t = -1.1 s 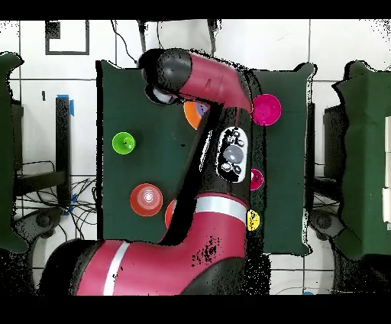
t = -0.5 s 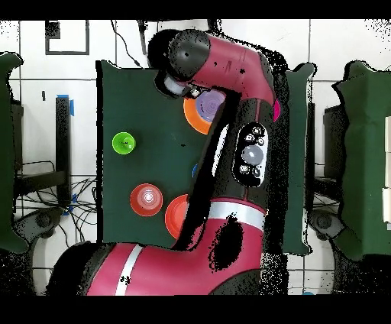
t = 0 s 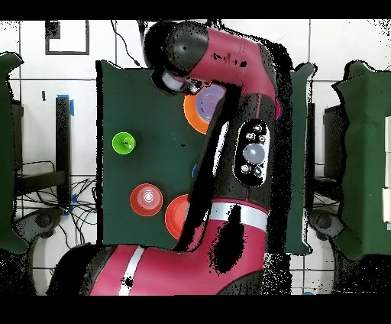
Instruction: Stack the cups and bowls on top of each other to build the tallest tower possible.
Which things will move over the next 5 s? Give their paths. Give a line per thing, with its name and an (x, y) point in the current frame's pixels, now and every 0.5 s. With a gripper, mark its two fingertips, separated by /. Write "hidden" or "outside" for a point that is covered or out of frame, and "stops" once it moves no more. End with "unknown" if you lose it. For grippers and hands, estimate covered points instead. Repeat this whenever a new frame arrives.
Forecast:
small orange bowl: hidden (177, 74) (178, 75) (181, 78) (187, 83) (195, 85) (198, 85) (199, 85) (199, 86) (204, 84) (211, 85)
gripper: (184, 84)/(184, 84) (191, 81)/(191, 81) (192, 82)/(192, 82) (194, 86)/(194, 86) (199, 91)/(199, 91) (207, 93)/(207, 93) (211, 93)/(211, 93) (213, 93)/(213, 93) (210, 93)/(210, 93) (216, 92)/(216, 92) (222, 91)/(222, 91)

